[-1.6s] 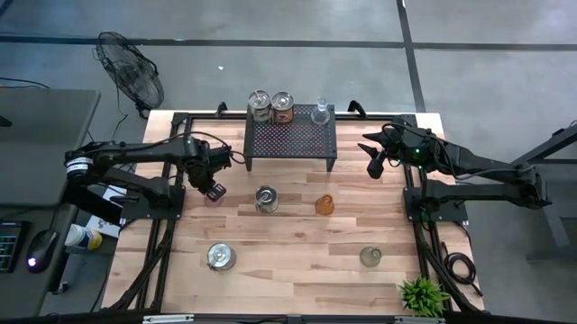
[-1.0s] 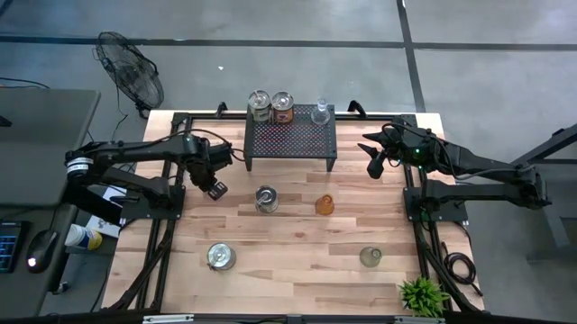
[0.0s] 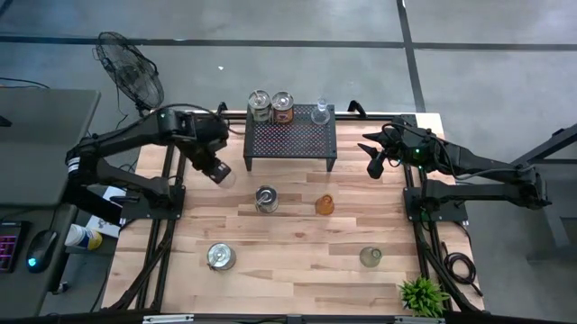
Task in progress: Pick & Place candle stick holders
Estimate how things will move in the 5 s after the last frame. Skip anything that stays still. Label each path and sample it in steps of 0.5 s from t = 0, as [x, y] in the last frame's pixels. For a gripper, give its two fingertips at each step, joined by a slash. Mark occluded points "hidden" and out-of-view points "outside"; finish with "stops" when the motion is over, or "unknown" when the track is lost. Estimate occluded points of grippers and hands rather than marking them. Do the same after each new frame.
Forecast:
pink glass candle holder: [225, 177] [248, 163] [271, 149] [295, 135] [289, 136] [284, 136] stops
robot's left gripper: [219, 173]/[219, 173] [248, 157]/[249, 157] [283, 142]/[283, 143] [287, 131]/[287, 132] [277, 128]/[278, 129] [275, 130]/[275, 130] [275, 130]/[275, 131] [274, 130]/[275, 130] [276, 128]/[278, 129] [282, 124]/[284, 126] [284, 122]/[286, 123]

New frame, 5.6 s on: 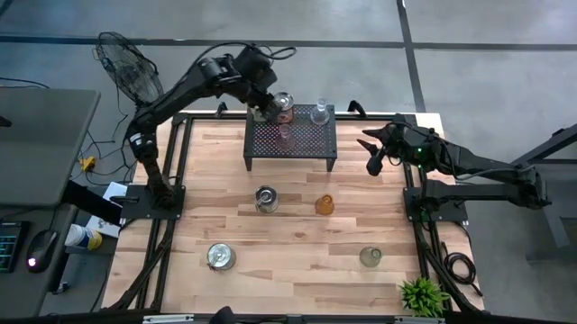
pink glass candle holder: [285, 139] [285, 139] [285, 139] [285, 139] [285, 139] [285, 138] [286, 137] [293, 132] [300, 128] [301, 124] [301, 121]
robot's left gripper: [274, 104]/[276, 106] [253, 97]/[255, 99] [233, 98]/[235, 100] [229, 129]/[230, 131] [217, 143]/[217, 145] stops
robot's right gripper: [357, 139]/[361, 132] [335, 148]/[338, 140] [306, 150]/[309, 142] [287, 147]/[295, 132] [276, 140]/[284, 126] [278, 135]/[285, 125] [282, 130]/[286, 125] [289, 127]/[295, 122] [296, 122]/[303, 119] [298, 117]/[305, 114] [299, 114]/[305, 111]

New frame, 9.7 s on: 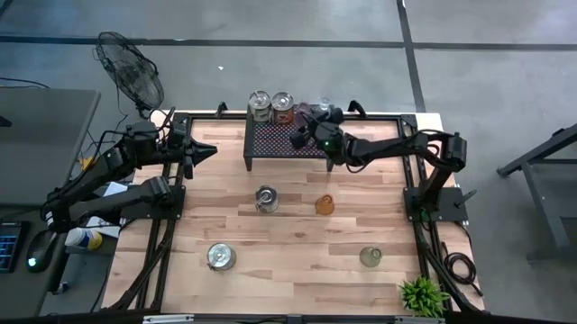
robot's left gripper: [217, 148]/[218, 150] [217, 148]/[218, 150] [217, 148]/[218, 150] [217, 147]/[217, 149] [217, 147]/[217, 149] [217, 147]/[217, 149] [217, 148]/[218, 150] [217, 147]/[217, 149] [222, 151]/[223, 154] [230, 161]/[231, 162] [211, 190]/[213, 191]
robot's right gripper: [298, 116]/[308, 110] [297, 123]/[308, 116] [297, 141]/[302, 136] [300, 133]/[300, 133] [300, 128]/[300, 128] [301, 123]/[301, 123] [299, 136]/[299, 136] [338, 152]/[338, 152] [363, 167]/[363, 167] [372, 167]/[372, 167] [365, 170]/[365, 170]

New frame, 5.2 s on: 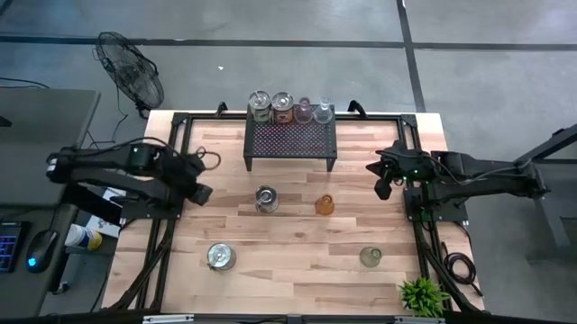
silver metal can: [222, 257] [222, 257] [222, 257] [222, 257] [222, 258] [224, 259] [226, 259] [226, 259] [233, 255] [241, 250] [247, 221]
robot's left gripper: [205, 200]/[207, 201] [208, 234]/[210, 235] [210, 239]/[211, 241] [215, 240]/[215, 246] [215, 241]/[215, 250] [217, 239]/[217, 249] [222, 242]/[222, 247] [222, 246]/[222, 246] [227, 241]/[227, 241] [232, 238]/[232, 238] [243, 215]/[243, 215]

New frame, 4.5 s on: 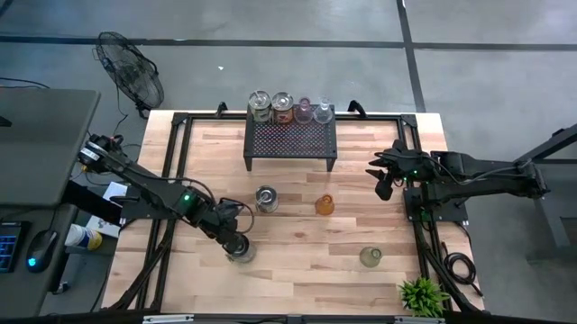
silver metal can: [241, 250] [247, 221] [254, 192] [255, 162] [254, 141] [256, 134] [261, 133] [271, 131] [279, 130] [282, 131] [284, 132]
robot's left gripper: [232, 238]/[232, 238] [243, 215]/[243, 215] [245, 178]/[245, 178] [242, 150]/[242, 150] [238, 128]/[238, 128] [249, 120]/[249, 120] [250, 119]/[250, 119] [261, 118]/[261, 118] [273, 116]/[273, 116] [275, 116]/[275, 116] [278, 118]/[278, 118]

